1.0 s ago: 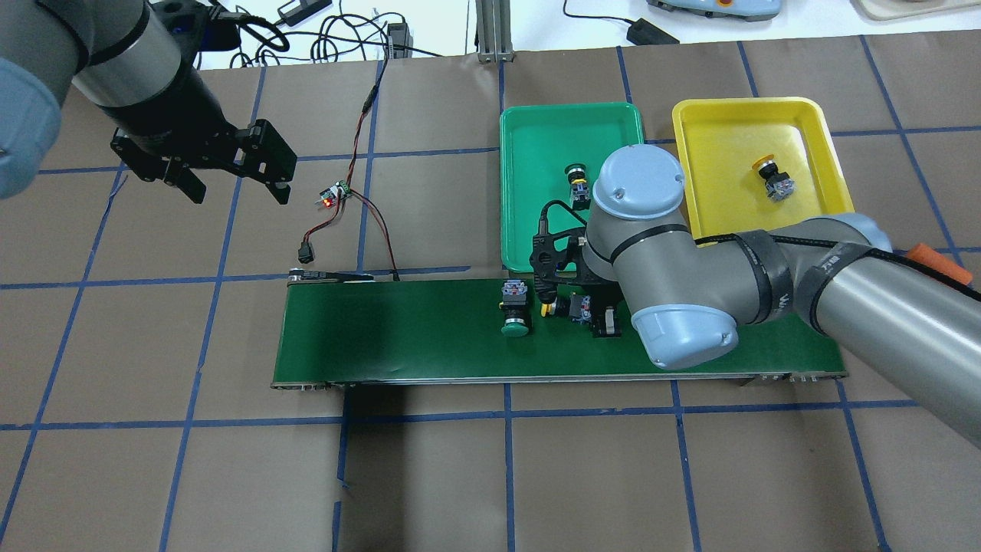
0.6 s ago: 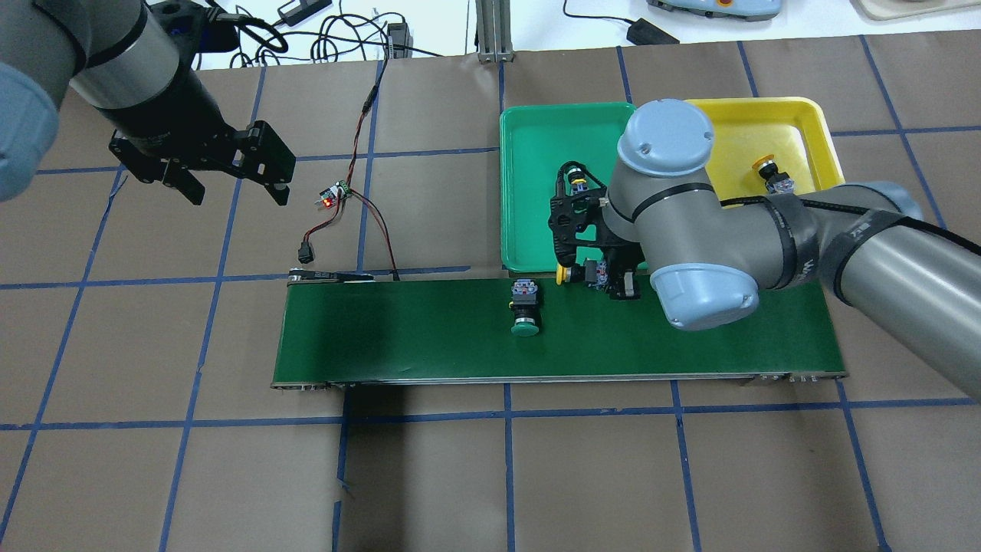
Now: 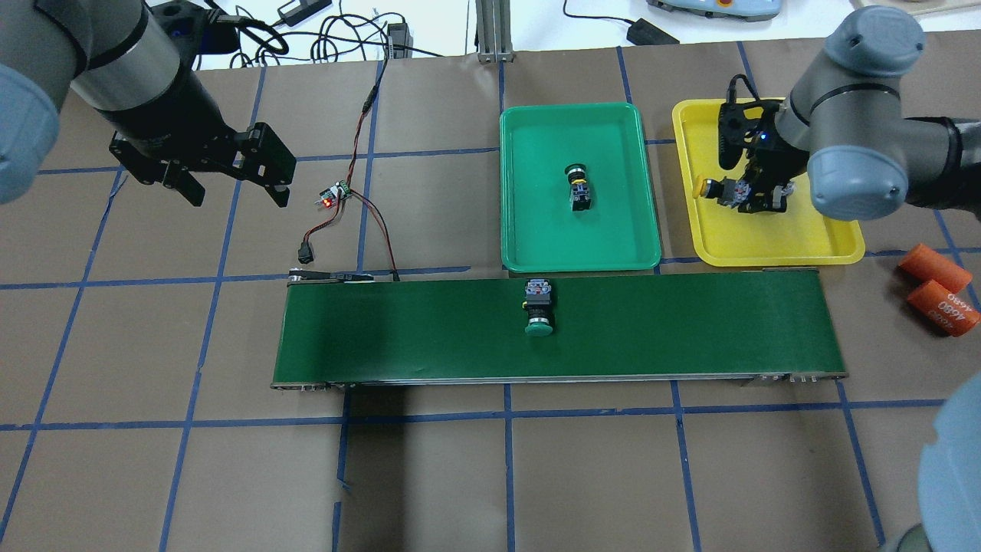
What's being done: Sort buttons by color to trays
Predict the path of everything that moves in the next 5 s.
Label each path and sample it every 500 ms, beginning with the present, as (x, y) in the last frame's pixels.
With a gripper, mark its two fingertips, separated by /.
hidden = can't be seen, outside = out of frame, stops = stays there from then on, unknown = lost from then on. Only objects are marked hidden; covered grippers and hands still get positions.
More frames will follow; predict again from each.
yellow-capped push button: (725, 190) (749, 178) (746, 192) hidden hidden (746, 192) stops
green-capped push button: (538, 307) (549, 306) (561, 305) (573, 305) (586, 305) (599, 302) (596, 246) (595, 198) (606, 198) stops
robot's left gripper: (205, 201)/(282, 201) (202, 201)/(279, 201) (200, 198)/(278, 198) (196, 200)/(274, 199) (196, 196)/(273, 195) (192, 193)/(270, 192) (193, 207)/(271, 205) (189, 200)/(268, 199) (185, 199)/(264, 196) (177, 196)/(256, 193) (175, 194)/(254, 191)
robot's right gripper: (743, 209)/(743, 187) (777, 187)/(778, 160) (757, 215)/(774, 173) (678, 261)/(719, 229) (583, 294)/(635, 267) (573, 315)/(622, 291) (580, 284)/(605, 271) (582, 180)/(609, 169) (597, 143)/(641, 127) (590, 140)/(652, 118) (615, 163)/(692, 141)

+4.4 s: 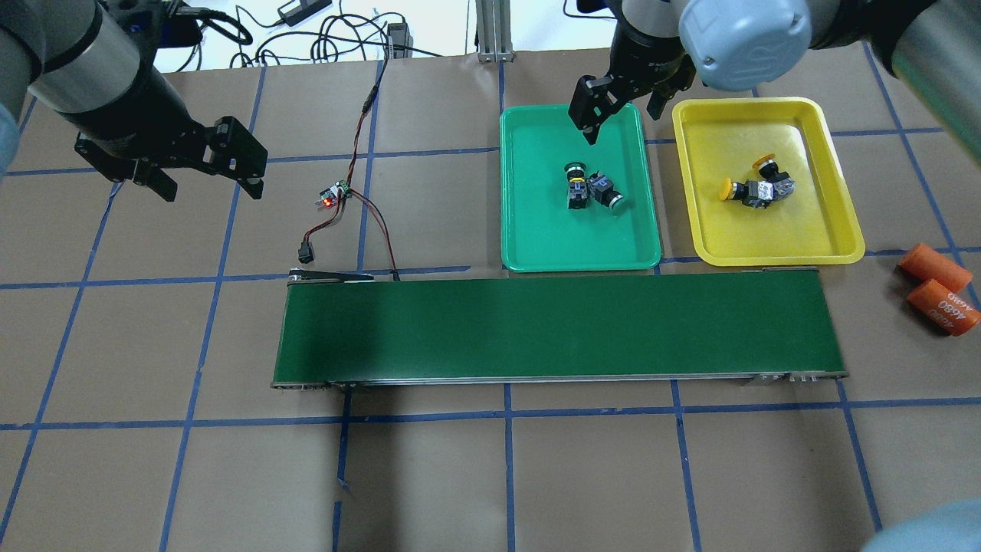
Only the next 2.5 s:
robot's right gripper: (592, 138)/(651, 116) (605, 158)/(679, 136) (650, 166)/(732, 149) (676, 174)/(756, 161) (674, 152)/(758, 148) (664, 150)/(748, 148)

